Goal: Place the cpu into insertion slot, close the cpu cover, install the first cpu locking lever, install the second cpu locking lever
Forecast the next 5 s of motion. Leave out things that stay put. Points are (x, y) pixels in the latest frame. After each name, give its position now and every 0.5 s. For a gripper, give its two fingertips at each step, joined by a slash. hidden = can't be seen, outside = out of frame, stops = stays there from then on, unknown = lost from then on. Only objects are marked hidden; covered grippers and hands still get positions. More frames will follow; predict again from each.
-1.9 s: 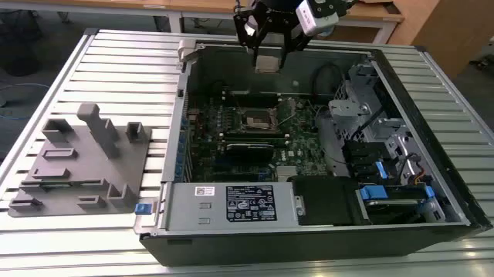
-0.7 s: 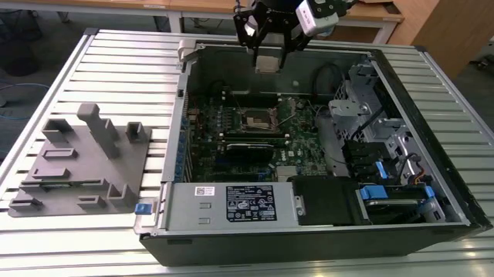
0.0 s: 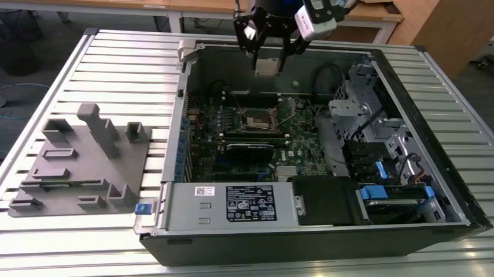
square silver CPU: (266, 68) (266, 69) (266, 70) (266, 71) (266, 71) (266, 72) (265, 73) (265, 74) (265, 75) stops
gripper: (277, 78)/(255, 77) (277, 80)/(255, 79) (277, 80)/(255, 79) (277, 80)/(255, 80) (277, 81)/(255, 80) (277, 81)/(255, 80) (276, 82)/(255, 81) (276, 82)/(255, 81) (276, 83)/(255, 82) (276, 86)/(254, 86) (275, 89)/(254, 88)

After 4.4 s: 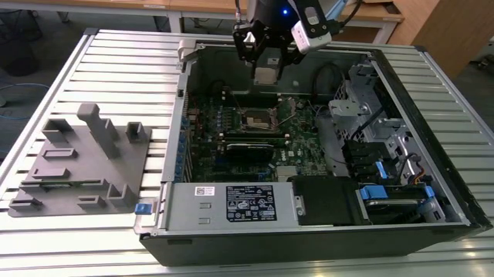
square silver CPU: (265, 76) (265, 78) (264, 79) (264, 81) (264, 82) (264, 82) stops

